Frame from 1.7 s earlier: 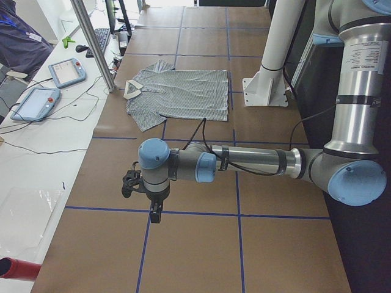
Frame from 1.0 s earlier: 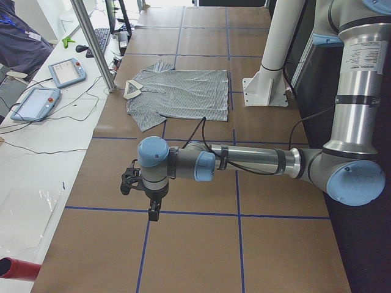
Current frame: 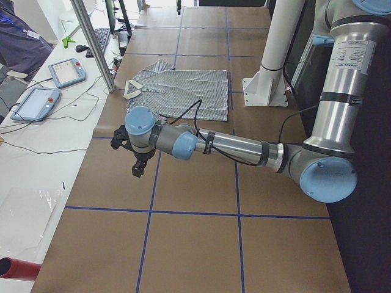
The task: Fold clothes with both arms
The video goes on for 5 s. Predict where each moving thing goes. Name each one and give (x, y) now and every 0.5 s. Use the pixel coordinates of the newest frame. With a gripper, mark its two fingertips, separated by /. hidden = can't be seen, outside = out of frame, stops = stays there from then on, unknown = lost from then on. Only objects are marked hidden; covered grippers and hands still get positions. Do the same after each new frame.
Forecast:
robot's left gripper: (141, 173)/(151, 154) (134, 160)/(146, 143) (134, 160)/(146, 143) (133, 159)/(145, 142) stops
robot's right gripper: (180, 17)/(179, 14) (169, 33)/(168, 30) (161, 48)/(162, 44) (162, 60)/(163, 55) (159, 65)/(160, 59) (160, 65)/(161, 59) (161, 64)/(161, 58) (161, 64)/(162, 59) (161, 64)/(162, 61) (160, 62)/(160, 62) (159, 64)/(159, 63)

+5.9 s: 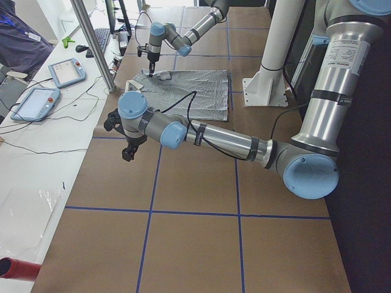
robot's left gripper: (132, 158)/(144, 141) (131, 157)/(144, 140) (130, 155)/(142, 138) (124, 135)/(134, 119) (128, 125)/(133, 111) (131, 127)/(133, 114) (143, 132)/(143, 120) (143, 135)/(144, 123) (144, 134)/(144, 124) (144, 133)/(144, 125) (144, 127)/(144, 126)
robot's right gripper: (151, 78)/(151, 78) (149, 80)/(149, 80) (149, 82)/(148, 79) (153, 76)/(154, 69) (161, 64)/(163, 58) stops

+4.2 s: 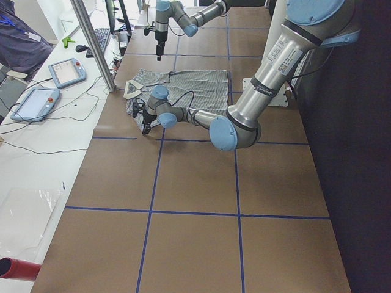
robot's left gripper: (144, 134)/(145, 124) (144, 132)/(144, 126) (144, 123)/(144, 123) (143, 105)/(143, 105) (146, 96)/(146, 96) (149, 97)/(148, 94) (150, 96)/(149, 85) (160, 99)/(160, 86) (171, 97)/(172, 84) (177, 94)/(178, 80) (177, 92)/(178, 79)
robot's right gripper: (160, 62)/(162, 56) (160, 62)/(162, 56) (160, 62)/(162, 56) (160, 61)/(162, 56) (159, 59)/(161, 54) (159, 55)/(161, 50) (160, 56)/(163, 50) (174, 59)/(177, 54) (203, 64)/(206, 59) (221, 72)/(224, 66) (223, 75)/(226, 69)

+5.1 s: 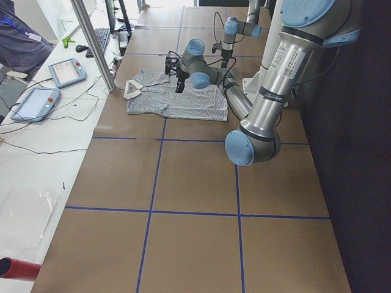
robot's left gripper: (177, 92)/(178, 79) (177, 93)/(178, 79) (177, 93)/(178, 79) (177, 93)/(178, 79) (194, 94)/(193, 81) (222, 105)/(217, 94) (227, 117)/(221, 106) (227, 122)/(221, 112) (227, 123)/(221, 113) stops
robot's right gripper: (223, 75)/(226, 69) (224, 75)/(226, 69) (224, 74)/(225, 71) (224, 73)/(224, 73) (222, 69)/(223, 69) (221, 67)/(221, 67) (221, 66)/(221, 66) stops

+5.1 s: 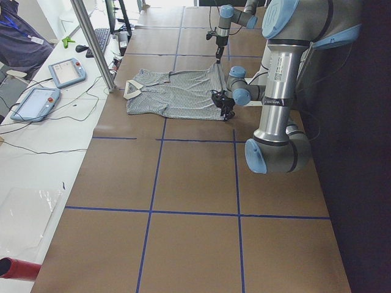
striped polo shirt: (177, 93) (177, 93) (179, 90) (183, 87) (193, 87) (195, 88) (189, 90) (183, 92) (181, 93) stops
robot's left gripper: (225, 121)/(222, 116) (224, 118)/(223, 116) (224, 111)/(224, 111) (237, 97)/(236, 97) (251, 89)/(251, 89) (236, 88)/(236, 87) (212, 93)/(212, 93) (193, 98)/(193, 98) (178, 104)/(178, 104) (166, 113)/(166, 113) (163, 112)/(163, 112)
robot's right gripper: (219, 64)/(219, 64) (219, 64)/(219, 64) (218, 62)/(218, 62) (228, 53)/(228, 52) (236, 48)/(237, 48) (219, 48)/(219, 48) (197, 49)/(197, 49) (183, 53)/(183, 53) (173, 59)/(173, 59) (167, 62)/(167, 62) (163, 62)/(163, 62)

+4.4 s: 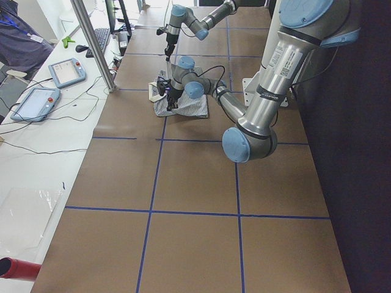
robot's left gripper: (169, 111)/(169, 111) (164, 113)/(164, 113) (163, 110)/(162, 110) (163, 111)/(162, 108) (164, 113)/(161, 102) (167, 109)/(165, 98) (169, 106)/(166, 94) stops
robot's right gripper: (168, 62)/(168, 62) (164, 62)/(164, 62) (162, 63)/(162, 63) (161, 64)/(163, 62) (162, 62)/(167, 59) (181, 64)/(185, 60) (193, 70)/(196, 66) (196, 72)/(199, 67) (197, 72)/(198, 70) (198, 70)/(198, 70) (208, 67)/(208, 67)

